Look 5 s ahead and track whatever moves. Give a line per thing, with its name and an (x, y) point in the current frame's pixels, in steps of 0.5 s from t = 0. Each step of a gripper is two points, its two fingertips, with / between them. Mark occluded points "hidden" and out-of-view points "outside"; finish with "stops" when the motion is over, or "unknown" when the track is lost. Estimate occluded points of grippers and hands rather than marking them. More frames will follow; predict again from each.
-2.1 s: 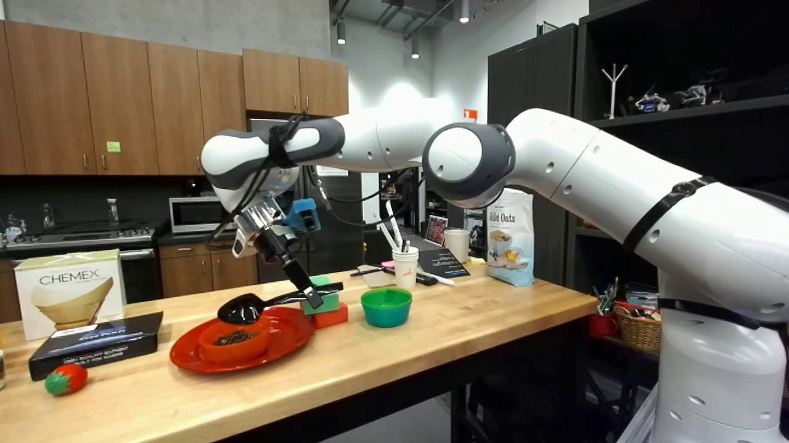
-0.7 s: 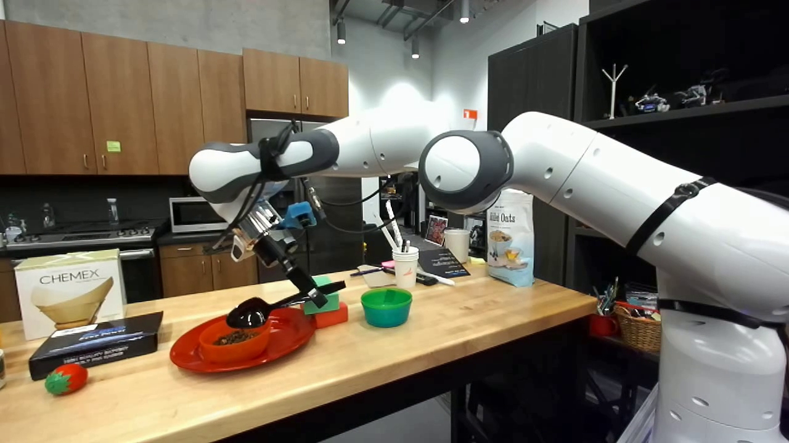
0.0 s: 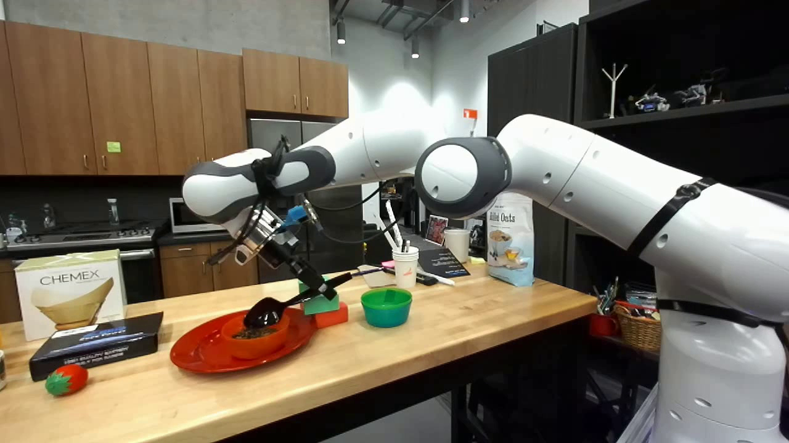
black slotted spoon: (293, 299) (310, 278) (305, 283) (304, 291) (304, 297) stops
gripper: (335, 297)/(335, 298) (349, 272)/(349, 273) (344, 278)/(344, 278) (342, 287)/(342, 287) (345, 288)/(345, 288) (349, 294)/(350, 294) (350, 305)/(351, 305) (352, 305)/(352, 304) (351, 303)/(351, 303) (349, 298)/(349, 298) (350, 291)/(351, 291)

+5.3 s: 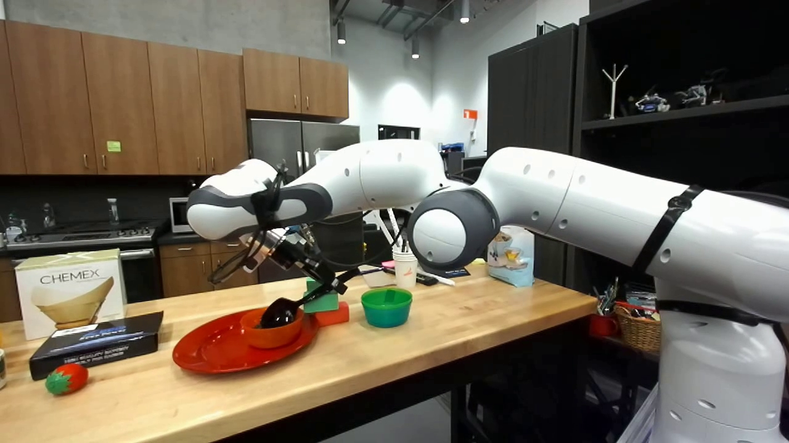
black slotted spoon: (304, 300) (302, 296) (300, 289) (305, 282) (306, 291) (307, 298) (320, 306) (328, 311) (315, 307) (304, 301) (298, 296)
orange bowl: (272, 327) (272, 327) (271, 327) (271, 327) (271, 325) (272, 325) (286, 330) (298, 333) (292, 330) (283, 325) (282, 324)
red plate: (245, 340) (245, 340) (245, 340) (245, 340) (246, 340) (247, 340) (261, 340) (274, 342) stops
gripper: (346, 291)/(346, 291) (339, 291)/(339, 291) (339, 275)/(340, 275) (344, 267)/(344, 267) (344, 277)/(344, 278) (342, 288)/(342, 288) (367, 297)/(367, 296) (371, 301)/(371, 301) (352, 300)/(352, 300) (339, 291)/(340, 291) (335, 284)/(336, 284)

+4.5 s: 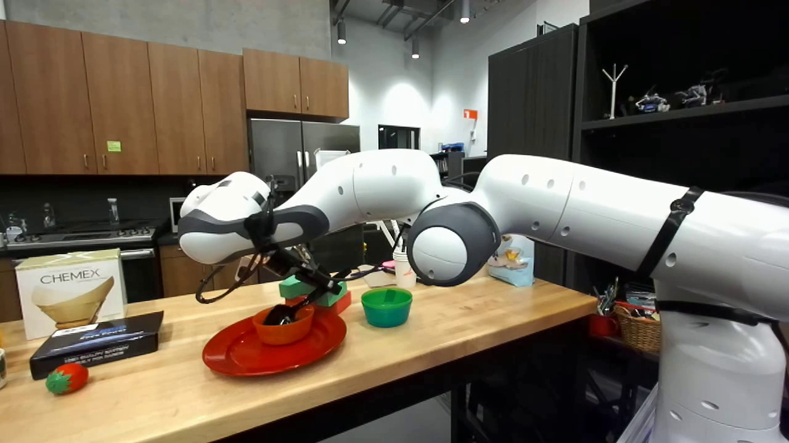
black slotted spoon: (304, 302) (298, 296) (300, 292) (304, 285) (308, 279) (310, 281) (313, 291) (329, 303) (339, 309) (341, 307) (341, 303)
orange bowl: (284, 325) (282, 324) (282, 324) (283, 324) (283, 325) (287, 322) (290, 323) (303, 328) (311, 330) stops
red plate: (274, 342) (274, 342) (274, 342) (274, 342) (274, 342) (274, 342) (275, 341) (280, 341) (288, 342) stops
gripper: (340, 291)/(340, 291) (335, 284)/(336, 284) (335, 278)/(335, 278) (340, 272)/(341, 272) (343, 262)/(343, 262) (345, 263)/(345, 263) (346, 275)/(346, 275) (368, 283)/(368, 283) (383, 291)/(384, 291) stops

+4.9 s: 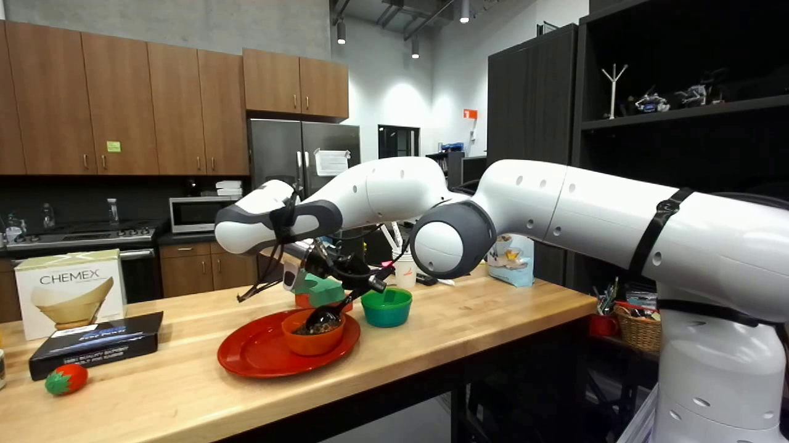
black slotted spoon: (341, 303) (337, 303) (317, 291) (302, 280) (303, 279) (312, 286) (320, 293) (327, 298) (335, 302) (334, 302) (329, 297)
orange bowl: (313, 331) (313, 331) (303, 326) (294, 324) (289, 323) (292, 321) (300, 324) (301, 324) stops
gripper: (386, 289)/(386, 289) (381, 290)/(381, 290) (356, 280)/(357, 280) (332, 263)/(333, 263) (335, 263)/(335, 263) (343, 271)/(344, 271) (356, 274)/(356, 274) (367, 281)/(368, 281) (378, 286)/(378, 286) (377, 294)/(377, 293) (372, 283)/(372, 282)

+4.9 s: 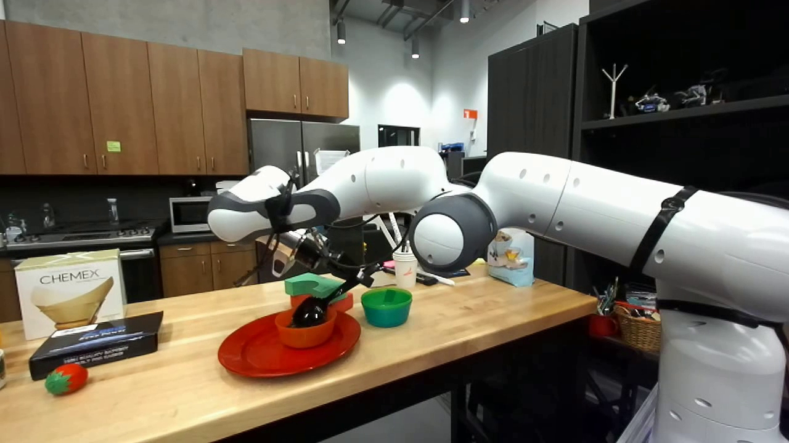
black slotted spoon: (330, 298) (320, 289) (320, 284) (322, 288) (325, 295) (331, 296) (338, 298) (342, 302) (346, 304) (339, 303) (323, 298)
gripper: (373, 284)/(373, 284) (361, 276)/(362, 275) (358, 270)/(359, 269) (359, 270)/(359, 270) (361, 276)/(361, 275) (365, 275)/(365, 275) (373, 281)/(373, 281) (381, 287)/(381, 286) (388, 286)/(388, 286) (376, 287)/(377, 287) (352, 283)/(353, 282)

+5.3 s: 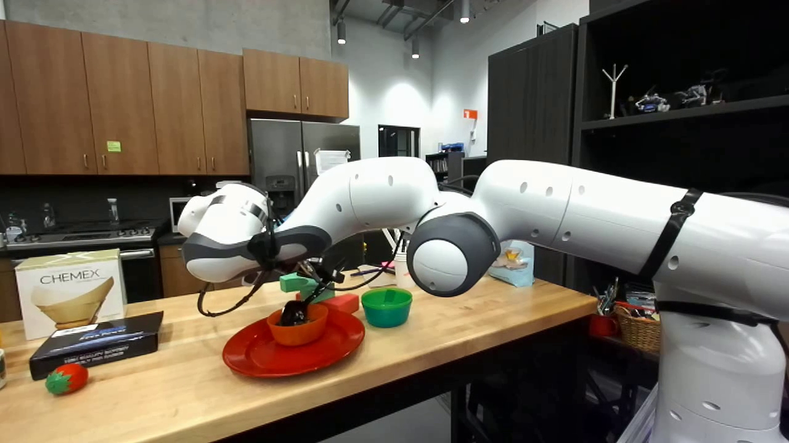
black slotted spoon: (314, 295) (303, 286) (300, 277) (304, 278) (310, 283) (314, 289) (318, 295) (330, 302) (339, 311) stops
orange bowl: (297, 325) (295, 325) (295, 325) (295, 325) (296, 325) (297, 324) (298, 324) (301, 326) (309, 331) stops
gripper: (344, 279)/(344, 279) (333, 268)/(334, 268) (331, 261)/(331, 261) (335, 261)/(336, 261) (343, 263)/(343, 263) (346, 268)/(346, 268) (350, 278)/(351, 278) (364, 287)/(365, 287) (376, 295)/(376, 294) (379, 296)/(379, 295) (382, 294)/(383, 294)

